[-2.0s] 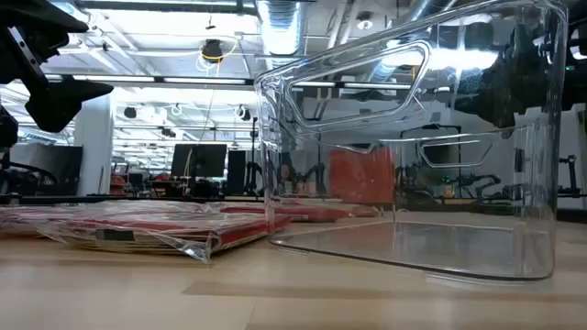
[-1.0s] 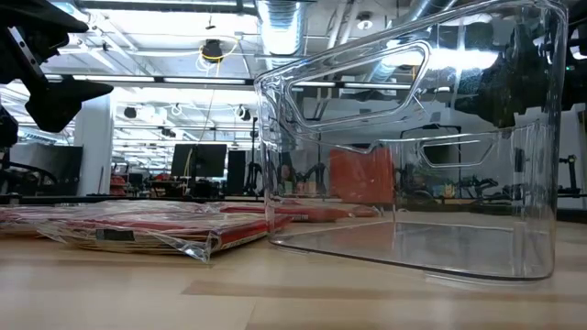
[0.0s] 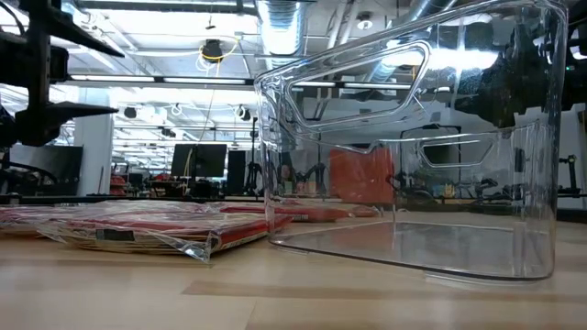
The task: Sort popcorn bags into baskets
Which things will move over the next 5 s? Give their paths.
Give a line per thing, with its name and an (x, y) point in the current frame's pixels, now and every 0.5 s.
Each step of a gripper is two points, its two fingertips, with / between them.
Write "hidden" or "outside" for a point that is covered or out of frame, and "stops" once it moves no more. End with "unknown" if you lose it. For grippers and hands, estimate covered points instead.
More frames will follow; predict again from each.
robot's left gripper: (120, 101)/(119, 49) (120, 109)/(124, 63) (124, 111)/(130, 66) (142, 17)/outside (133, 37)/(156, 6) (168, 97)/(195, 79) (264, 162)/(286, 135) (275, 210)/(303, 187) (283, 213)/(311, 190) (295, 213)/(314, 195) (299, 209)/(307, 202)
robot's right gripper: (449, 93)/(450, 108) (449, 93)/(450, 108) (450, 75)/(450, 95) (453, 49)/(452, 70) (416, 57)/(425, 70) (372, 85)/(384, 94) (387, 154)/(402, 160) (390, 175)/(406, 182) (390, 177)/(404, 184) (380, 199)/(393, 204) (358, 211)/(368, 215)

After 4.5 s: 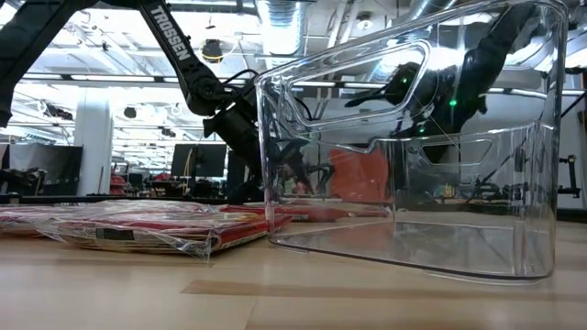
red popcorn bag: (339, 209) (339, 204) (338, 199) (339, 117) (322, 46) (355, 20) (376, 45) (388, 105) (393, 136) (395, 160) (396, 182)
robot's left gripper: (295, 213)/(314, 195) (299, 209)/(307, 202) (307, 200)/(308, 199) (310, 122)/(310, 121) (294, 4)/(294, 4) outside (350, 53)/(349, 52) (368, 71)/(366, 70) (378, 101)/(375, 100) (392, 100)/(381, 95) (401, 77)/(380, 71)
robot's right gripper: (380, 199)/(393, 204) (358, 211)/(368, 215) (357, 165)/(365, 171) (387, 107)/(393, 113) (396, 102)/(401, 108) (413, 119)/(419, 122) (422, 126)/(428, 128) stops

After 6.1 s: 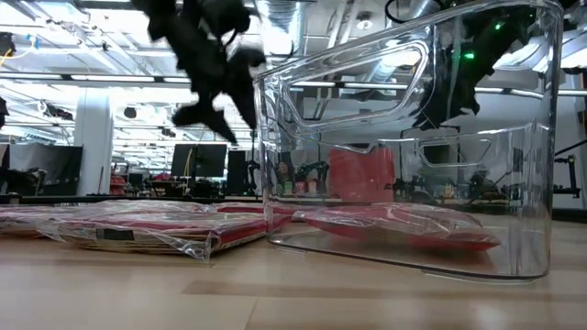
red popcorn bag: (284, 212) (284, 212) (284, 212) (284, 211) (288, 209) (300, 170) (311, 121) (319, 55) (352, 38) (398, 70) (407, 126)
robot's left gripper: (240, 146)/(257, 132) (225, 171)/(250, 160) (236, 207)/(259, 194) (247, 222)/(263, 211) (256, 219)/(256, 219) (272, 166)/(272, 166) (284, 86)/(284, 86) (291, 33)/(291, 33) (304, 9)/(304, 9) (367, 41)/(367, 41) (364, 87)/(364, 87)
robot's right gripper: (410, 122)/(421, 129) (389, 138)/(402, 146) (380, 154)/(393, 161) (379, 154)/(393, 160) (379, 154)/(392, 160) (384, 127)/(394, 134) (391, 118)/(400, 124) (394, 120)/(402, 126) stops

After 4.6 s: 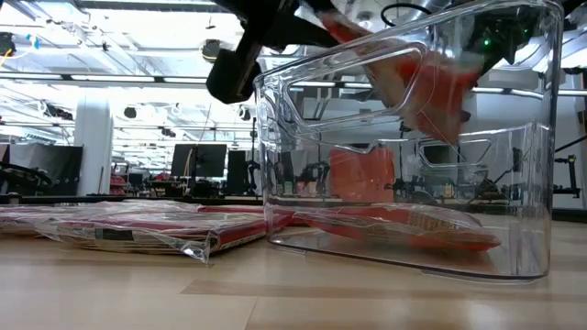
red popcorn bag: (408, 78) (406, 138) (383, 151) (391, 206) stops
red popcorn bag: (174, 207) (174, 207) (174, 207) (174, 207) (174, 207) (174, 207) (174, 207) (174, 207) (191, 206) (209, 206) (227, 171)
robot's left gripper: (367, 47)/(367, 47) (363, 97)/(363, 97) (352, 114)/(357, 109) (341, 126)/(372, 86) (240, 58)/(259, 31) (141, 116)/(177, 112) (126, 184)/(162, 179) (123, 212)/(158, 200) (150, 221)/(175, 210) (182, 221)/(182, 220) (205, 184)/(205, 184)

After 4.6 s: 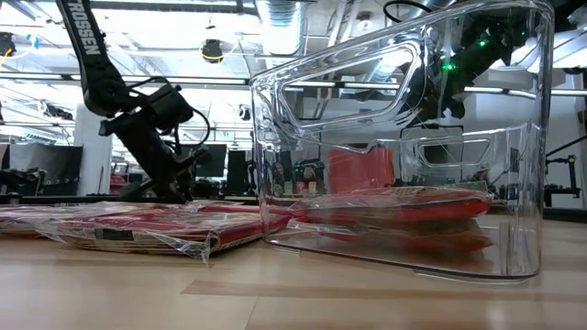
red popcorn bag: (213, 206) (230, 163) (248, 119) (296, 100) (345, 82) (377, 79) (384, 100) (376, 137) (367, 172) (369, 186) (369, 186)
robot's left gripper: (184, 220)/(184, 220) (210, 174)/(210, 174) (231, 107)/(231, 107) (276, 24)/(276, 24) (346, 42)/(346, 42) (350, 67)/(350, 67) (358, 90)/(358, 90) (345, 108)/(352, 99) (314, 127)/(339, 99) (237, 109)/(256, 92) (107, 135)/(142, 132)
robot's right gripper: (392, 115)/(405, 123) (392, 114)/(405, 122) (393, 115)/(406, 123) (398, 118)/(411, 125) (400, 122)/(413, 128) stops

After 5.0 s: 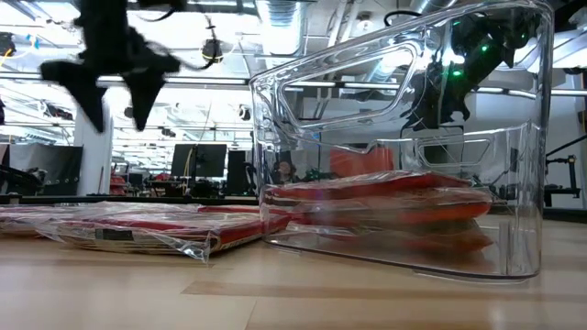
red popcorn bag: (142, 211) (142, 211) (142, 211) (165, 211) (181, 204) (203, 158) (244, 101) (285, 44) (311, 1) (338, 4) (393, 52)
red popcorn bag: (252, 214) (252, 214) (252, 214) (267, 212) (278, 209) (290, 213) stops
robot's left gripper: (107, 135)/(142, 132) (85, 202)/(125, 192) (86, 218)/(123, 207) (116, 231)/(128, 224) (159, 191)/(159, 191) (198, 108)/(198, 108) (219, 44)/(219, 44) outside outside outside outside

